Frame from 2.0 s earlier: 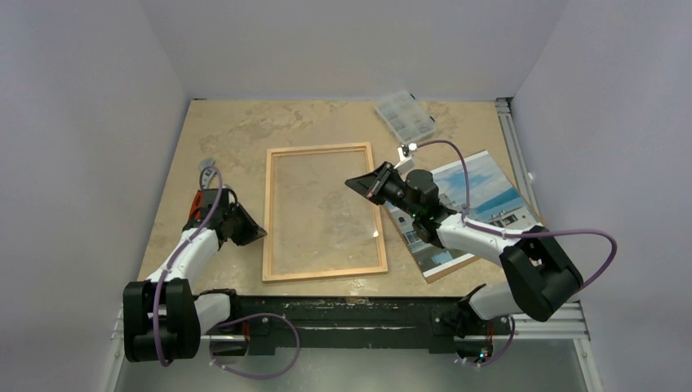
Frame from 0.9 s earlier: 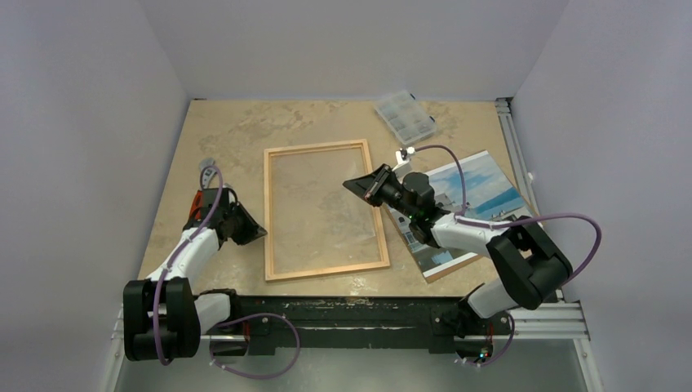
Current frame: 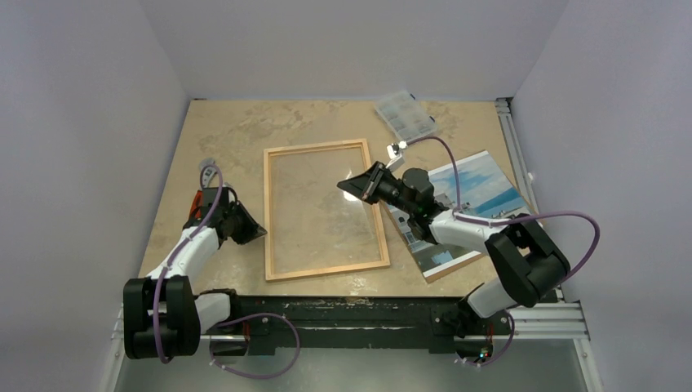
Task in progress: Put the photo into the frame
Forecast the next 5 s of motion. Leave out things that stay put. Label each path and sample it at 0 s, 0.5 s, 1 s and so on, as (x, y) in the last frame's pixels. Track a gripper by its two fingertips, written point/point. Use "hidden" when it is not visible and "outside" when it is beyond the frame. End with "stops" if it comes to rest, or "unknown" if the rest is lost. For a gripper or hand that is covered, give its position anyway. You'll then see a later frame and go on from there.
robot's right gripper: (339, 184)/(339, 184) (335, 181)/(335, 181) (337, 182)/(337, 182) (337, 180)/(337, 180) (346, 176)/(346, 176) (351, 176)/(351, 176) (349, 175)/(349, 175) (350, 174)/(350, 174) (350, 169)/(350, 169) (345, 166)/(345, 166) (342, 167)/(342, 167)

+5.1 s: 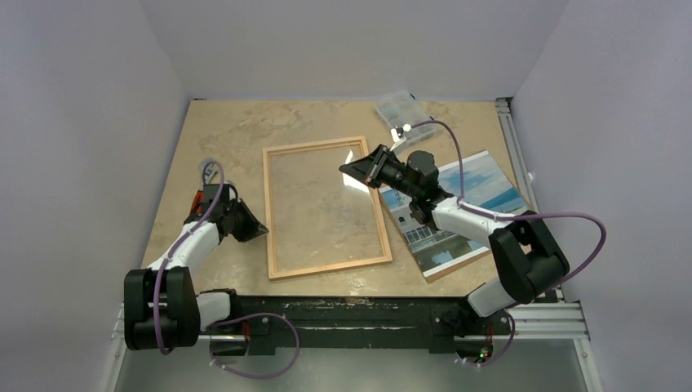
robot's right gripper: (341, 168)/(341, 168) (340, 172)/(340, 172) (343, 172)/(343, 172) (343, 172)/(343, 172) (344, 178)/(344, 178) (347, 186)/(347, 186) (349, 192)/(349, 192) (349, 200)/(352, 201) (345, 199)/(356, 203) (344, 203)/(362, 208) (347, 202)/(369, 206)

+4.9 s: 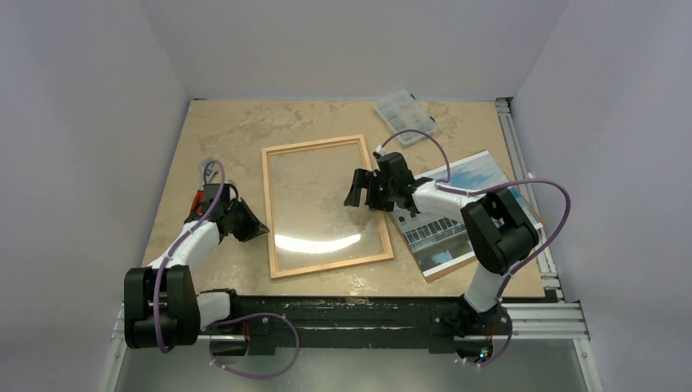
wooden picture frame: (321, 201) (321, 201) (321, 201) (321, 201) (320, 203) (315, 204) (308, 204) stops
clear plastic pane: (321, 201) (321, 201) (321, 201) (321, 201) (320, 203) (315, 204) (308, 204) stops
robot's left gripper: (267, 230)/(267, 230) (267, 230)/(267, 230) (268, 230)/(268, 230) (265, 233)/(277, 223) (266, 237)/(280, 225) (259, 234)/(272, 224) (253, 226)/(268, 216) (265, 211)/(288, 201) (326, 210)/(352, 204) (340, 209)/(367, 206) (345, 209)/(370, 205)
robot's right gripper: (347, 202)/(369, 206) (351, 199)/(375, 202) (358, 197)/(382, 200) (365, 209)/(389, 211) (360, 224)/(384, 225) (351, 229)/(374, 230) (341, 233)/(364, 234) (354, 221)/(379, 223) (401, 217)/(429, 220) (388, 230)/(413, 232) (378, 241)/(401, 245)

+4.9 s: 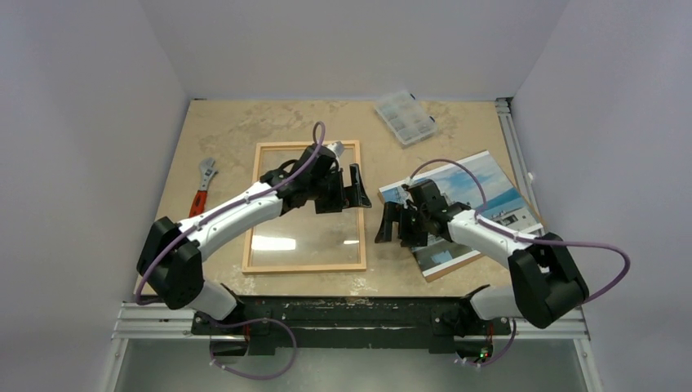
seaside building photo: (456, 209) (456, 209) (456, 209) (457, 209) (458, 210) (460, 211) (462, 212) (456, 212) (434, 210) (412, 207) (365, 222)
robot's left gripper: (344, 209)/(369, 204) (363, 204)/(387, 199) (391, 178)/(415, 174) (379, 187)/(403, 184) (382, 186)/(405, 182) (386, 188)/(406, 183) (391, 185)/(411, 180) (403, 189)/(419, 185) (406, 194)/(406, 194) (367, 183)/(367, 183) (297, 218)/(297, 218)
robot's right gripper: (377, 239)/(399, 243) (403, 219)/(425, 229) (407, 233)/(426, 247) (404, 232)/(421, 246) (403, 233)/(421, 246) (403, 233)/(420, 246) (403, 233)/(419, 247) (402, 234)/(418, 247) (404, 237)/(421, 250) (404, 229)/(423, 241) (402, 227)/(421, 240)

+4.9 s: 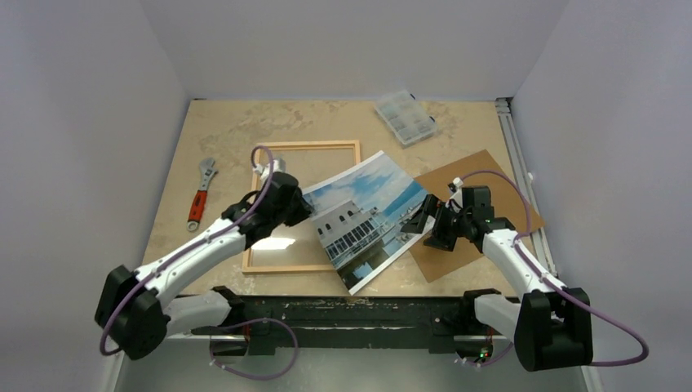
seaside building photo: (368, 220) (355, 228) (357, 227) (361, 223) (363, 216) (390, 176) (410, 180) (401, 203) (386, 216) (383, 217) (380, 215)
robot's left gripper: (312, 209)/(312, 209) (290, 245)/(290, 245) (300, 257)/(300, 257) (307, 258)/(307, 257) (307, 258)/(322, 244) (299, 232)/(328, 223) (298, 235)/(327, 228) (309, 237)/(336, 228) (302, 252)/(326, 240) (324, 249)/(340, 236) (339, 239)/(351, 227)
robot's right gripper: (403, 228)/(422, 241) (399, 233)/(416, 247) (391, 237)/(401, 253) (396, 225)/(397, 227) (396, 214)/(396, 214) (410, 157)/(410, 157) (441, 145)/(441, 145) (368, 194)/(376, 194) (349, 196)/(369, 200) (396, 220)/(416, 230) (394, 226)/(411, 238)

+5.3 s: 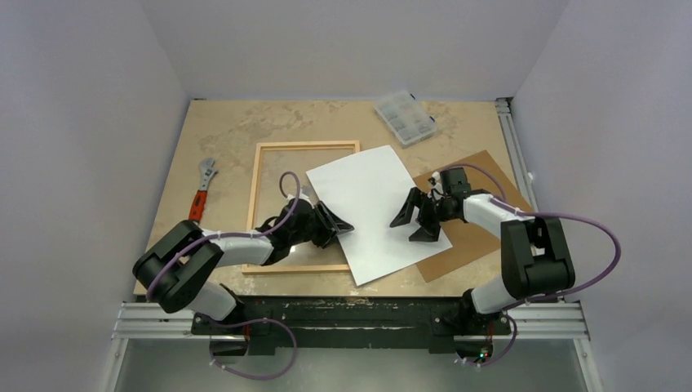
seaside building photo: (378, 213) (374, 214) (354, 210) (330, 207) (311, 207) (295, 204) (301, 199) (298, 194) (300, 196) (308, 200) (308, 201)
robot's left gripper: (346, 234)/(351, 228) (342, 231)/(342, 231) (317, 206)/(317, 206) (289, 198)/(289, 198) (268, 195)/(268, 195) (254, 185)/(254, 185) (260, 180)/(260, 180) (256, 178)/(256, 178) (259, 181)/(259, 181) (278, 192)/(278, 192) (269, 209)/(279, 197)

